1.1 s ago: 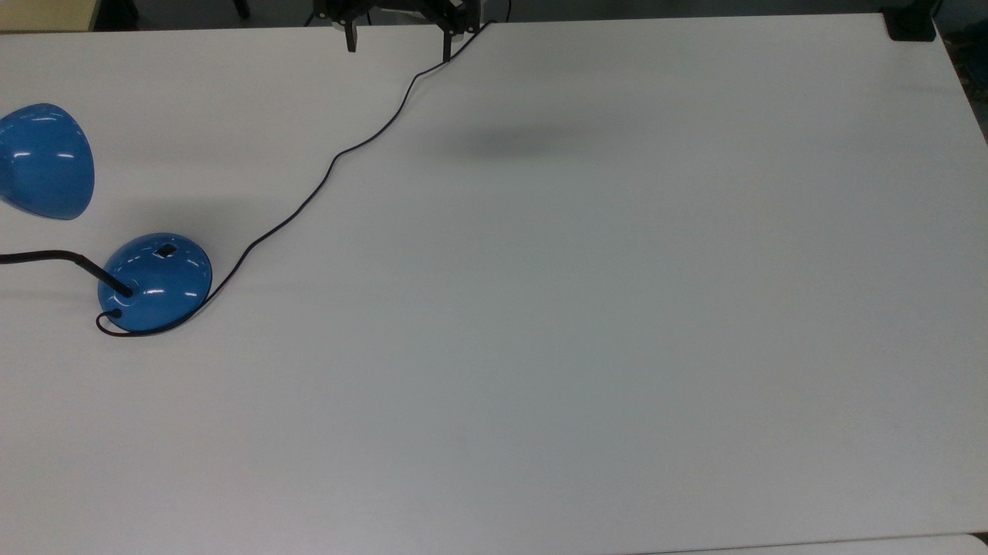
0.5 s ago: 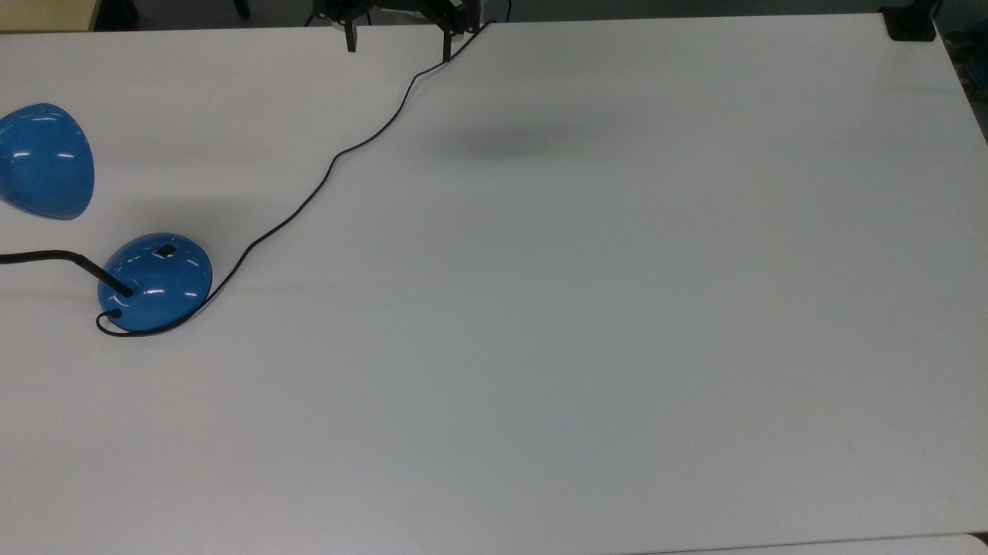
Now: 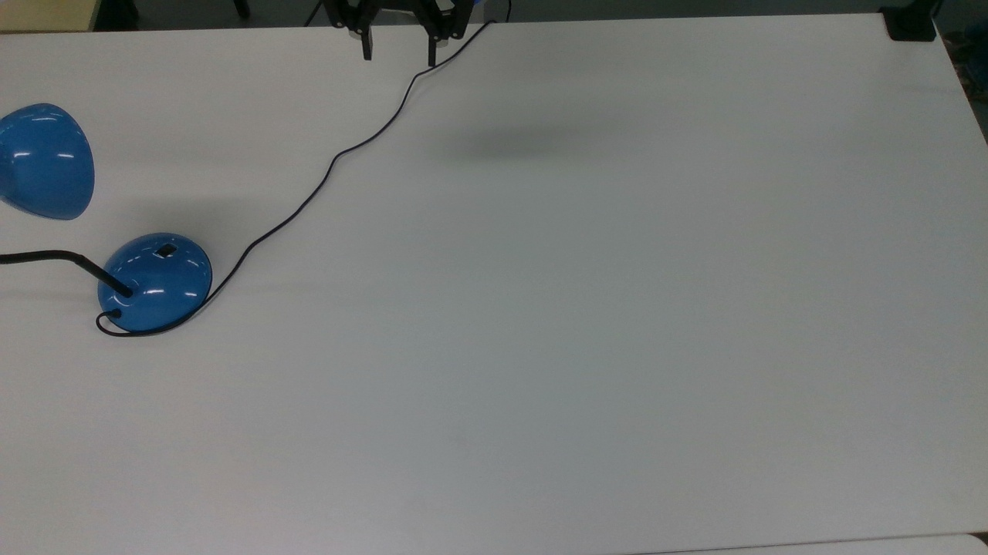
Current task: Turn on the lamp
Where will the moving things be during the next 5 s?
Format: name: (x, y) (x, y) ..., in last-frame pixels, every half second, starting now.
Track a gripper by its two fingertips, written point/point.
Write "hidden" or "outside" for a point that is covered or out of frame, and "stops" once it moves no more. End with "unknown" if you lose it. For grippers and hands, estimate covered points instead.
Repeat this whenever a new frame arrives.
gripper: (369, 52)/(430, 58) (395, 59)/(403, 59) (390, 59)/(390, 59) (284, 82)/(285, 83) (193, 93)/(194, 93) (190, 124)/(190, 125) (203, 145)/(204, 145) (193, 200)/(194, 200) (167, 231)/(167, 231) (157, 243)/(158, 243) (147, 237)/(148, 237)

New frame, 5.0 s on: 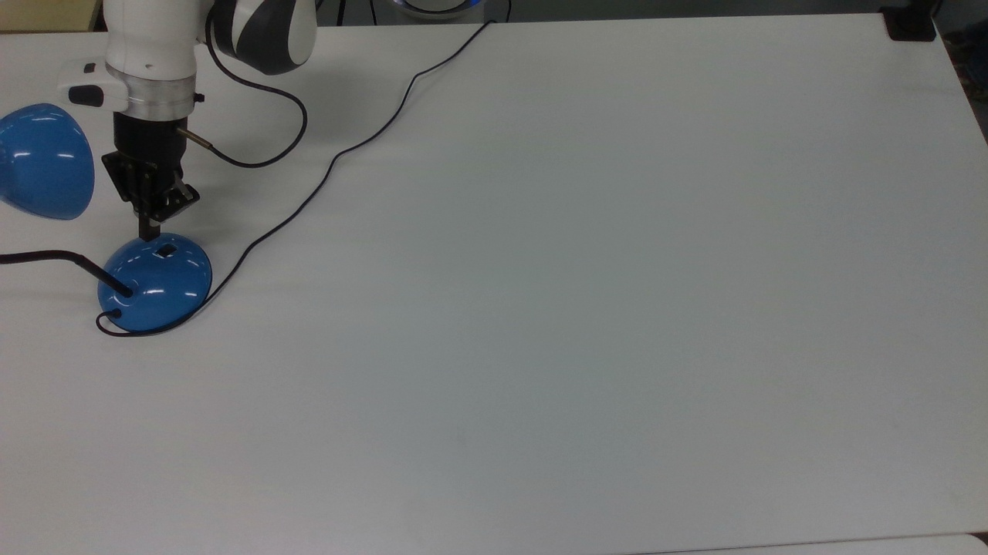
gripper: (149, 238)/(149, 238) (148, 236)/(148, 236) (155, 243)/(156, 243) (151, 246)/(151, 246) (160, 251)/(160, 251) (157, 258)/(158, 258) (160, 254)/(161, 254) (224, 219)/(225, 220) (347, 165)/(347, 165) (410, 99)/(411, 99) (415, 67)/(416, 67)

